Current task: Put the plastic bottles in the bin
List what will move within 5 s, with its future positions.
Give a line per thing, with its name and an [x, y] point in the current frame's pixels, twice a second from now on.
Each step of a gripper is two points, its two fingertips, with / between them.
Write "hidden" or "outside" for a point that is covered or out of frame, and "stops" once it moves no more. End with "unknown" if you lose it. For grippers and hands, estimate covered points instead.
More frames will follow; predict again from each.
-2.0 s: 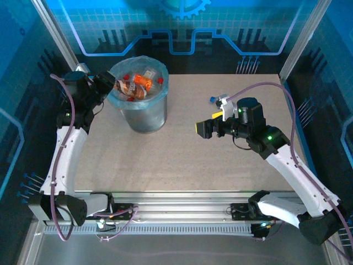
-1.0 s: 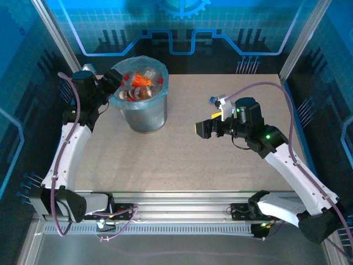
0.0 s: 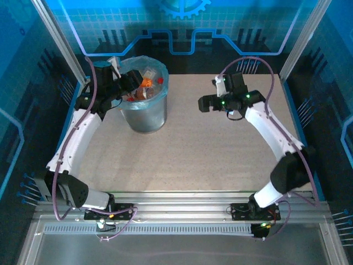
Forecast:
clear bottle with blue label and cap: [224, 105] [224, 105] [225, 104] [216, 106] [201, 109] [192, 110] [185, 111] [153, 95] [123, 74] [110, 62] [121, 77]
robot's left gripper: [131, 81]/[140, 76] [151, 77]/[164, 86] [181, 91]/[191, 107] [178, 85]/[191, 97] [172, 83]/[186, 84] [182, 95]/[188, 95] [173, 94]/[175, 95] [142, 82]/[146, 81] [95, 69]/[99, 66] [90, 46]/[96, 45] [111, 57]/[116, 57]
robot's right gripper: [202, 105]/[220, 102] [219, 102]/[236, 99] [221, 112]/[232, 109] [223, 111]/[231, 109] [199, 123]/[205, 118] [190, 131]/[194, 123] [186, 135]/[191, 124] [185, 130]/[197, 117] [187, 133]/[201, 120] [188, 134]/[202, 121] [189, 136]/[203, 123]

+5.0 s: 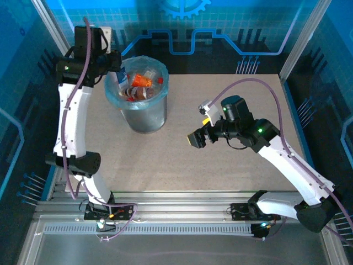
brown-labelled plastic bottle: [137, 93] [136, 93] [130, 89] [132, 89] [132, 90] [132, 90] hidden hidden [132, 90] stops
robot's left gripper: [110, 57]/[116, 57] [111, 66]/[123, 67] [110, 64]/[125, 65] [120, 64]/[135, 64] [126, 64]/[143, 64] [125, 69]/[144, 68] [139, 87]/[149, 87] [137, 82]/[149, 82] [108, 118]/[125, 114] [106, 133]/[125, 128] [112, 125]/[132, 125]
robot's right gripper: [189, 136]/[203, 123] [188, 136]/[203, 123] [191, 135]/[206, 123] [190, 136]/[205, 125] [186, 135]/[201, 124] [183, 137]/[198, 126] [182, 137]/[197, 126] [182, 136]/[198, 125] [230, 118]/[252, 116] [243, 130]/[263, 132] [233, 127]/[251, 126]

